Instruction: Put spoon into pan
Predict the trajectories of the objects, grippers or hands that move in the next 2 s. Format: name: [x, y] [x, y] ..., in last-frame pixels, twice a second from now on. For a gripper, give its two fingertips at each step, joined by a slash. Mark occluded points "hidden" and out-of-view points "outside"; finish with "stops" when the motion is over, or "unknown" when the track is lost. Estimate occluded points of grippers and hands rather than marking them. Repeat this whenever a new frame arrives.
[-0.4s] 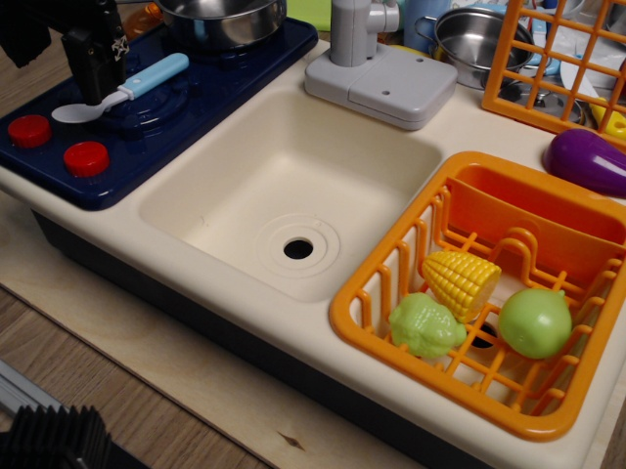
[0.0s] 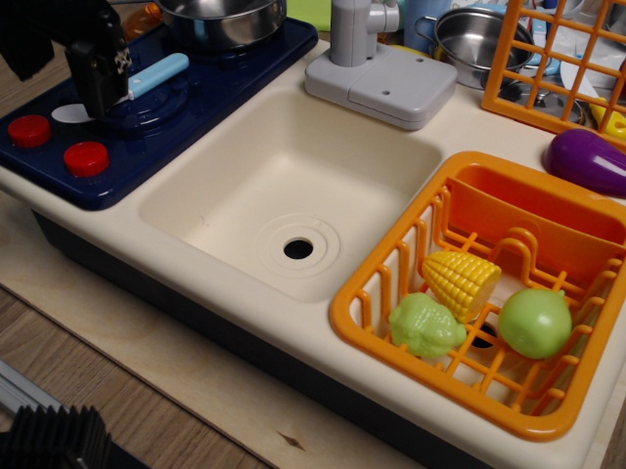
white spoon with blue handle: [124, 90] [123, 86] [115, 64] [107, 42] [103, 29]
black gripper: [98, 117]/[24, 78] [104, 138]/[39, 100] [83, 113]/[40, 84] [63, 87]/[41, 68] [51, 72]/[41, 59]

